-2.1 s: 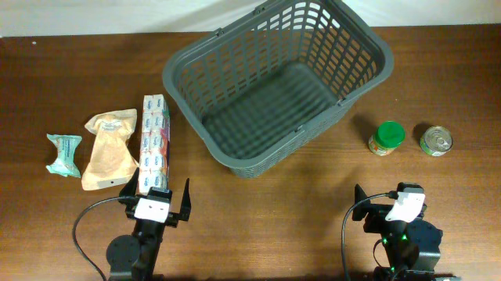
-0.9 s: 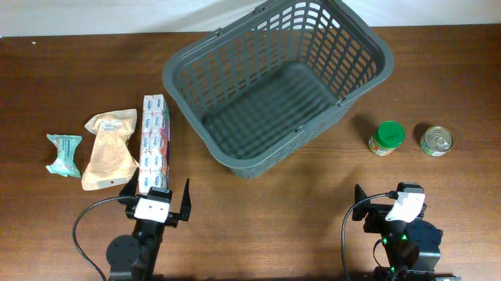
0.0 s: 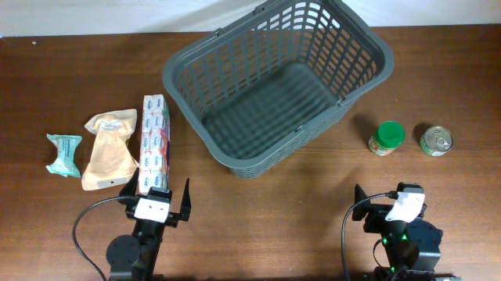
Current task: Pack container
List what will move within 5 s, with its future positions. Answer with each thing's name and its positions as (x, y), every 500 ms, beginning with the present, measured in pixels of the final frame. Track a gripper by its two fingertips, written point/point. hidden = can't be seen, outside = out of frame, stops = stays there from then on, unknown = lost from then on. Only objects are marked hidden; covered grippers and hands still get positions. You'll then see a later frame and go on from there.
grey plastic basket: (278, 87) (278, 87) (278, 87) (278, 87) (278, 87) (278, 87) (278, 87) (278, 87) (278, 86) (280, 81) (283, 74)
robot's left gripper: (142, 170)/(184, 179) (137, 168)/(181, 176) (124, 164)/(172, 171) (107, 98)/(165, 120) (116, 90)/(171, 109) (152, 96)/(181, 103) (223, 143)/(223, 143) (251, 177)/(251, 177) (264, 179)/(264, 179) (258, 173)/(258, 173) (238, 150)/(238, 150)
robot's right gripper: (361, 187)/(400, 189) (363, 187)/(402, 190) (371, 174)/(408, 181) (386, 160)/(432, 163) (386, 82)/(424, 85) (365, 69)/(398, 74) (383, 53)/(383, 53) (356, 55)/(356, 55) (356, 67)/(356, 67) (368, 80)/(368, 80) (368, 84)/(369, 84)

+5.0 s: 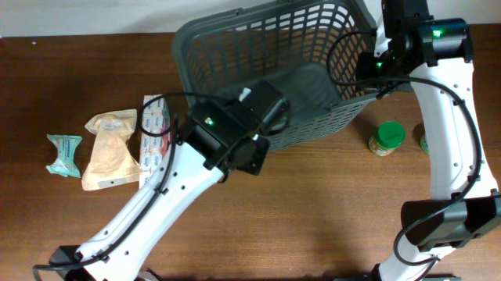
grey plastic basket: (283, 74) (291, 69) (293, 67) (294, 67) (294, 67) (294, 67) (294, 67) (286, 67) (279, 68) stops
robot's left gripper: (239, 152)/(239, 152) (228, 132)/(228, 132) (213, 125)/(213, 125) (142, 112)/(151, 111) (90, 108)/(118, 101) (89, 113)/(118, 106) (100, 115)/(126, 110) (100, 115)/(126, 110) (96, 107)/(133, 101) (112, 121)/(140, 119) (133, 128)/(163, 128)
robot's right gripper: (368, 83)/(368, 83) (365, 92)/(365, 92) (359, 86)/(359, 86) (422, 37)/(422, 37) (436, 45)/(436, 45) (406, 47)/(406, 47) (397, 44)/(397, 44) (382, 43)/(382, 43) (430, 60)/(451, 76) (472, 75)/outside (473, 75)/outside

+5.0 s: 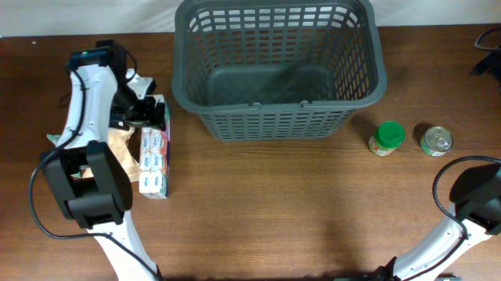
multicolour tissue multipack: (154, 146) (152, 146) hidden hidden hidden (275, 48) (271, 58) (266, 68) (265, 72) stops
robot's left gripper: (133, 128)/(163, 128) (144, 135)/(163, 136) (133, 104)/(138, 104) outside (273, 5)/(274, 11) (275, 46)/(276, 51) (265, 28)/(279, 64) outside/(196, 37) (75, 86)/(121, 95) (83, 145)/(118, 138) (95, 151)/(128, 145)

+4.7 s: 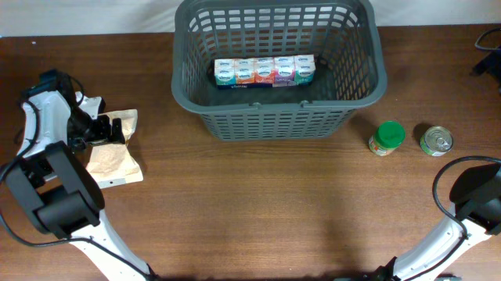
tan paper pouch: (111, 150) (112, 147) (103, 89) (135, 8) (218, 42) (287, 75) (299, 101) stops
robot's left gripper: (90, 148)/(123, 142) (103, 153)/(130, 148) (112, 115)/(113, 115) outside (265, 32)/(265, 32) (291, 81)/(291, 81) (296, 103)/(296, 103) (248, 14)/(274, 48) (55, 45)/(102, 58) (42, 152)/(78, 142) (63, 161)/(88, 154)

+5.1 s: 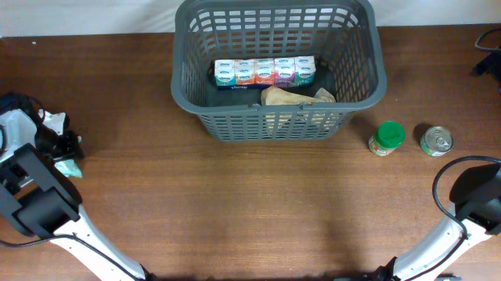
small teal packet: (65, 155) (81, 70) (160, 34) (252, 84) (237, 97) stops
robot's left gripper: (66, 160)/(84, 156) (53, 77)/(54, 77) outside/(200, 1) (250, 81)/(251, 82) (227, 39)/(251, 69) (64, 14)/(120, 22) (58, 99)/(100, 89) stops
robot's right gripper: (473, 76)/outside (473, 76)/outside (473, 76)/outside (473, 76)/outside (473, 76)/outside (473, 76)/outside (475, 71)/outside (450, 108)/(479, 134) (420, 126)/(446, 150) (419, 128)/(445, 151) (417, 135)/(443, 159)

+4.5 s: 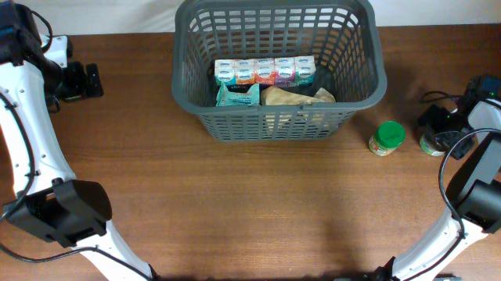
small tin can: (436, 141) (436, 141) (436, 141) (436, 141) (436, 141) (435, 144) (451, 117) (466, 90) (454, 76) (401, 81) (349, 86)
robot's right gripper: (419, 128)/(445, 151) (417, 135)/(443, 159) (420, 136)/(445, 160) (422, 134)/(447, 158) (424, 136)/(445, 157) (426, 138)/(442, 155) (426, 139)/(441, 155) (446, 116)/(462, 132) (417, 3)/(446, 12) (309, 40)/(335, 36) (294, 82)/(327, 76)

